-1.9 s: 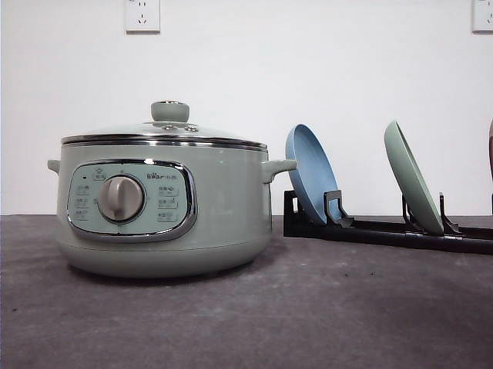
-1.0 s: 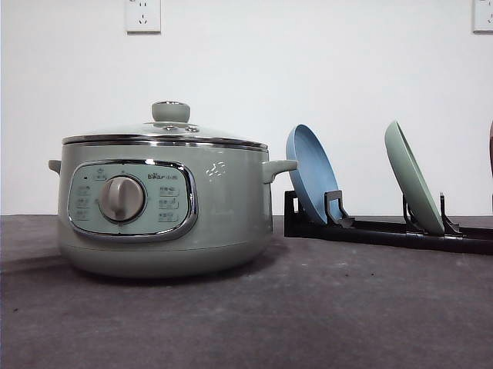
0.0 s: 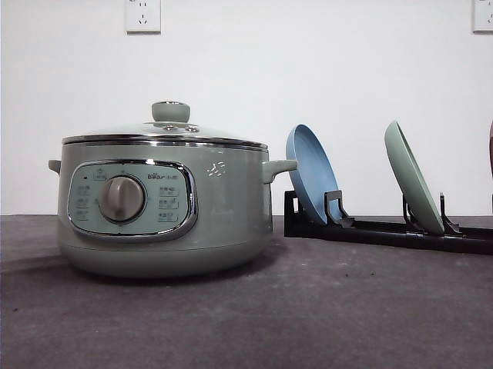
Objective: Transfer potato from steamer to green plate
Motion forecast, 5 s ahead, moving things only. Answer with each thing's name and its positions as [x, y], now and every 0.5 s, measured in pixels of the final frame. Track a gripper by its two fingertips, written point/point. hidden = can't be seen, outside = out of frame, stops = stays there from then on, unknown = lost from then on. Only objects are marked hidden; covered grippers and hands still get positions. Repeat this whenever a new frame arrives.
green plate: [413, 178] [413, 178] [413, 178] [413, 178] [412, 176] [411, 169] [410, 162] [414, 110] [438, 28] [471, 10] [461, 106]
robot's right gripper: outside outside outside [364, 38]/[405, 62] [370, 106]/[402, 121] [374, 129]/[387, 135] [377, 130]/[378, 130] [374, 48]/[374, 48] outside outside [411, 39]/[411, 39]

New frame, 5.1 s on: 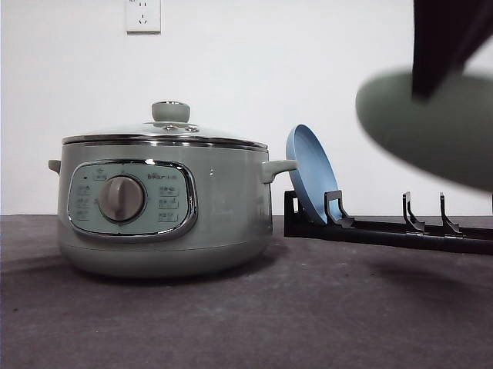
green plate: [458, 131] [454, 258] [435, 293] [431, 300] stops
robot's left gripper: outside outside outside outside outside outside [88, 12]/outside [155, 71]/[200, 49] [180, 119]/[223, 106] [182, 125]/[220, 116] [184, 136]/[221, 128]
robot's right gripper: [408, 85]/[408, 86] [409, 260]/[409, 260] [355, 283]/[359, 282] [302, 207]/[353, 216] outside/[403, 32] outside outside outside stops

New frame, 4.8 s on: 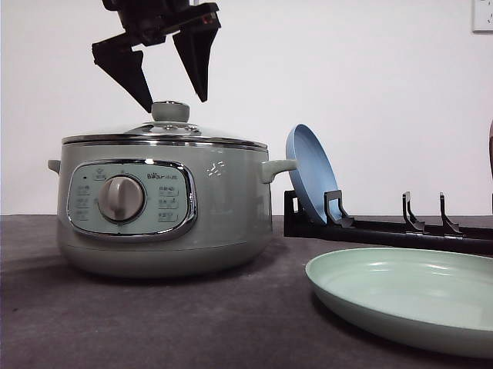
glass steamer lid: [166, 129] [166, 129] [165, 127] [161, 102] [152, 63] [92, 62] [44, 69] [26, 71] [9, 74] [4, 75] [4, 75]
robot's left gripper: [183, 127]/[219, 119] [191, 141]/[215, 136] [199, 139]/[200, 139] [200, 116]/[201, 116] [185, 54]/[186, 54] [132, 63]/[133, 63] [42, 69]/[43, 69] outside stops
robot's right gripper: outside outside outside outside outside outside outside outside outside/[322, 25] [170, 71]/[209, 95] [133, 136]/[171, 144]

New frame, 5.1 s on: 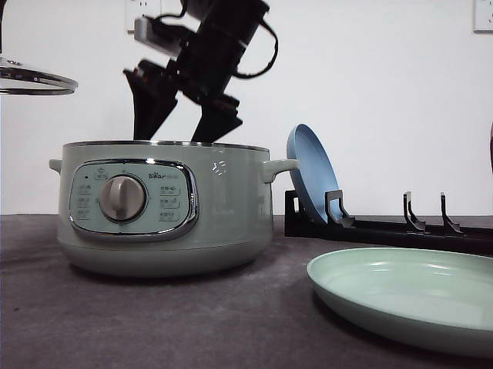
glass steamer lid: [4, 75] [4, 75] [4, 75] [4, 74] [6, 73] [6, 74] [10, 73] [17, 71] stops
orange-brown potato: hidden hidden hidden hidden [258, 5] hidden [466, 56] [448, 206] [443, 253] [441, 270] [440, 276]
robot's left gripper: outside outside outside outside outside outside [7, 69]/[8, 69] [26, 70]/[27, 70] stops
robot's right gripper: [131, 147]/[169, 154] [129, 187]/[167, 190] [141, 203]/[161, 204] [144, 148]/[164, 153] [225, 18]/[244, 29] outside [462, 88]/[481, 95] [408, 205]/[430, 211] [403, 258]/[427, 262] [394, 276]/[443, 283] [386, 104]/[444, 131]

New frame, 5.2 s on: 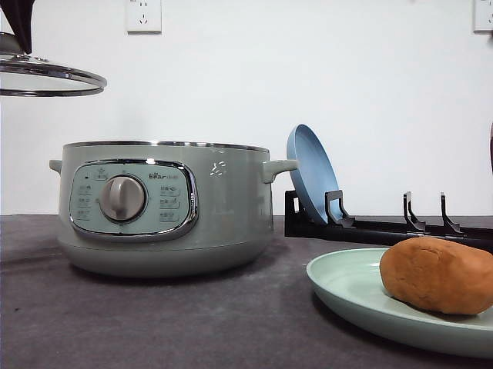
glass steamer lid: [19, 71] [26, 70] [89, 64] [136, 57] [156, 81] [166, 115] [167, 122] [168, 127] stops
robot's left gripper: [27, 70]/[28, 70] [40, 70]/[41, 70] [116, 66]/[117, 66] [171, 55]/[172, 55] [194, 85]/[195, 84] [200, 117]/[201, 116] [197, 130]/[198, 130] [201, 139]/[202, 139] [200, 139]/[201, 139] [196, 138]/[196, 138] [194, 138]/[198, 138]
robot's right gripper: outside/[479, 21] outside outside outside stops

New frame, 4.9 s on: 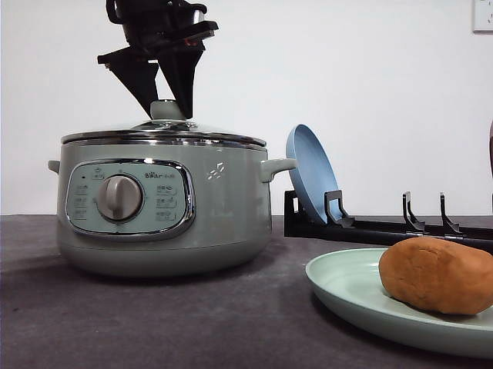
robot's left gripper: [195, 138]/[197, 138] [184, 143]/[215, 136] [183, 128]/[217, 119] outside outside outside outside outside outside outside outside

